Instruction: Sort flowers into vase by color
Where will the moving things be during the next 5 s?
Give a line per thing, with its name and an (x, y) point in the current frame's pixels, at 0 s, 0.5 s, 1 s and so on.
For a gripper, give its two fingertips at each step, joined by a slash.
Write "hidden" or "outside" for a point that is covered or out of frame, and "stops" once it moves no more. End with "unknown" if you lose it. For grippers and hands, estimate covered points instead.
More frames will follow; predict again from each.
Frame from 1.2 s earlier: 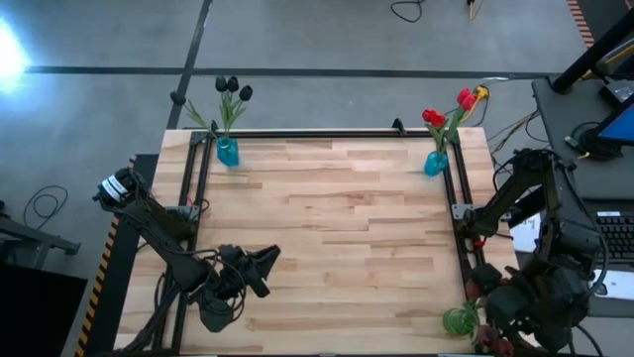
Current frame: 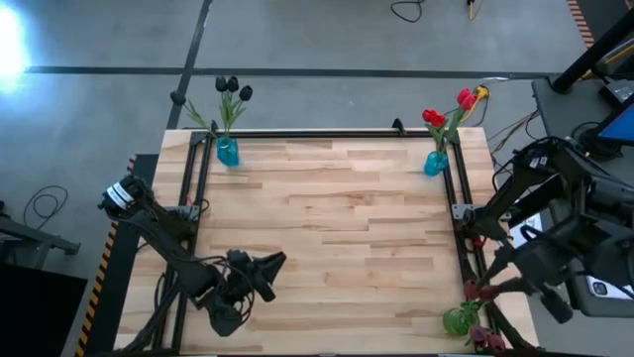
robot's left gripper: (284, 253)/(286, 255) (285, 229)/(288, 231) (270, 215)/(272, 219) (271, 197)/(271, 197) (260, 191)/(260, 191) (242, 184)/(242, 185) (242, 192)/(242, 192) (246, 196)/(246, 197) (247, 199)/(247, 199) stops
robot's right gripper: (480, 294)/(476, 288) (418, 258)/(418, 258) (356, 211)/(356, 211) (348, 182)/(348, 182) (331, 193)/(331, 193) (322, 216)/(322, 216) (343, 224)/(343, 224) (376, 210)/(376, 210) (392, 210)/(392, 210) (399, 215)/(399, 215) (405, 216)/(405, 216)

